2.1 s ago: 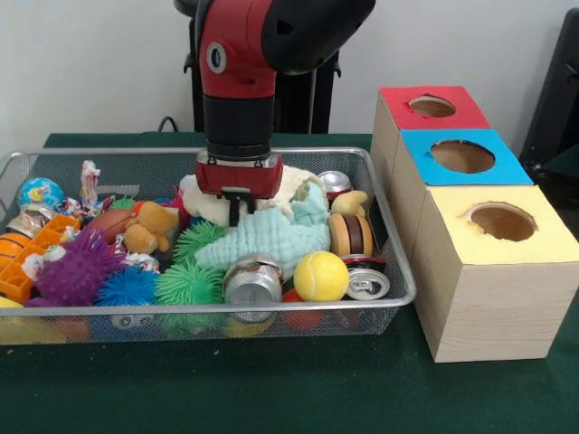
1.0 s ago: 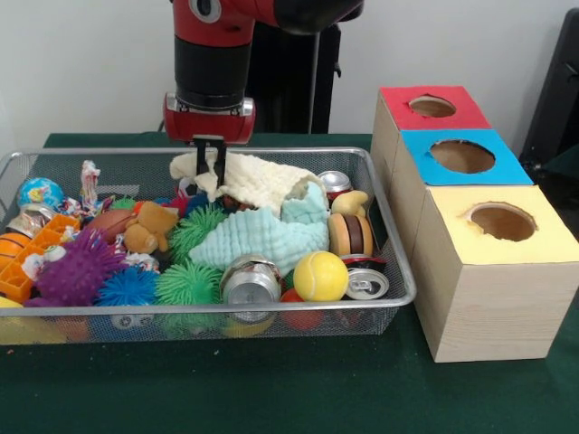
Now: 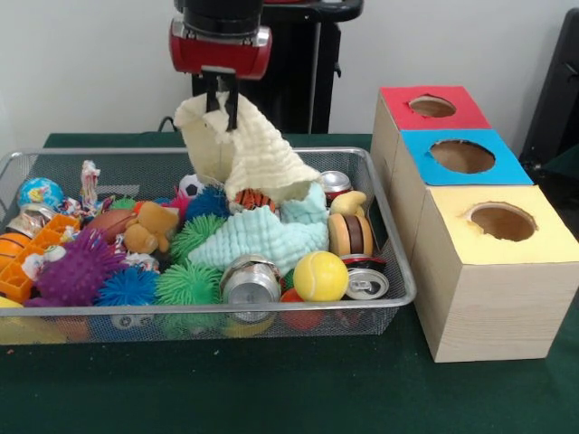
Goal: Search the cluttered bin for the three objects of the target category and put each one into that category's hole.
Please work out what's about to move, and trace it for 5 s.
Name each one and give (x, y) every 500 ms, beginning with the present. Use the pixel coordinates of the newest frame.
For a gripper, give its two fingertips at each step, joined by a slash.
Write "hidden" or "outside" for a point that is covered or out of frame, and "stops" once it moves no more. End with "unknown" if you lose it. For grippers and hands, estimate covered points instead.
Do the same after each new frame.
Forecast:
cream cloth: (244, 152) (235, 103) (255, 52) (244, 48) (225, 42) (194, 47) (160, 52) (121, 63) (81, 80) (73, 101) (75, 156)
gripper: (217, 127)/(217, 127) (224, 62)/(223, 61) outside outside outside outside outside outside outside (16, 21)/(15, 20) (45, 39)/(4, 29)

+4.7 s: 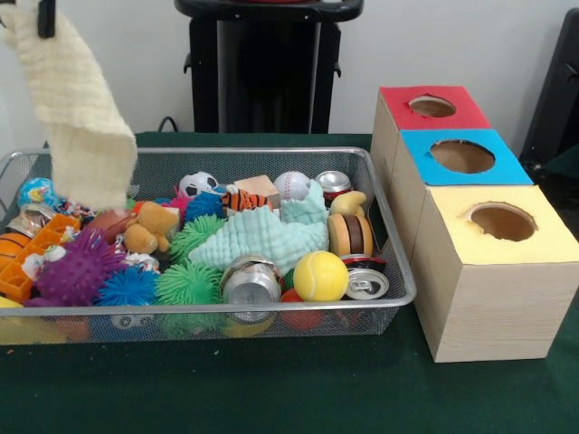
cream cloth: (75, 108) (74, 188) (74, 203) stops
gripper: (28, 30)/(11, 25) (47, 42)/(6, 32) (64, 48)/(22, 39) (125, 73)/(82, 65) (157, 96)/(114, 89) (183, 115)/(142, 109) (229, 141)/(188, 137) (249, 166)/(208, 163) (252, 202)/(212, 199) (259, 234)/(219, 231) (278, 247)/(239, 245)

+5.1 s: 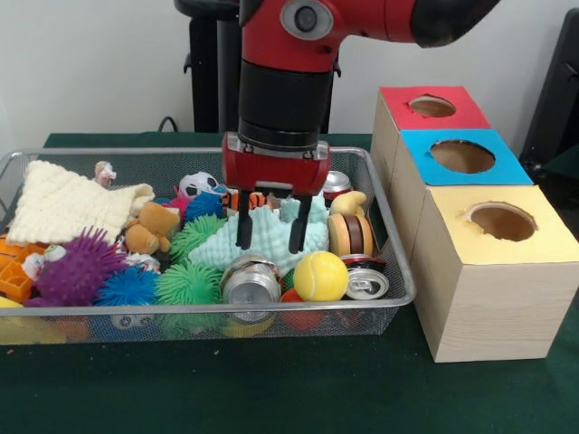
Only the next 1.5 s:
gripper: (282, 247)/(243, 245) (312, 255)/(275, 253) (301, 244)/(265, 240) (275, 235)/(240, 229)

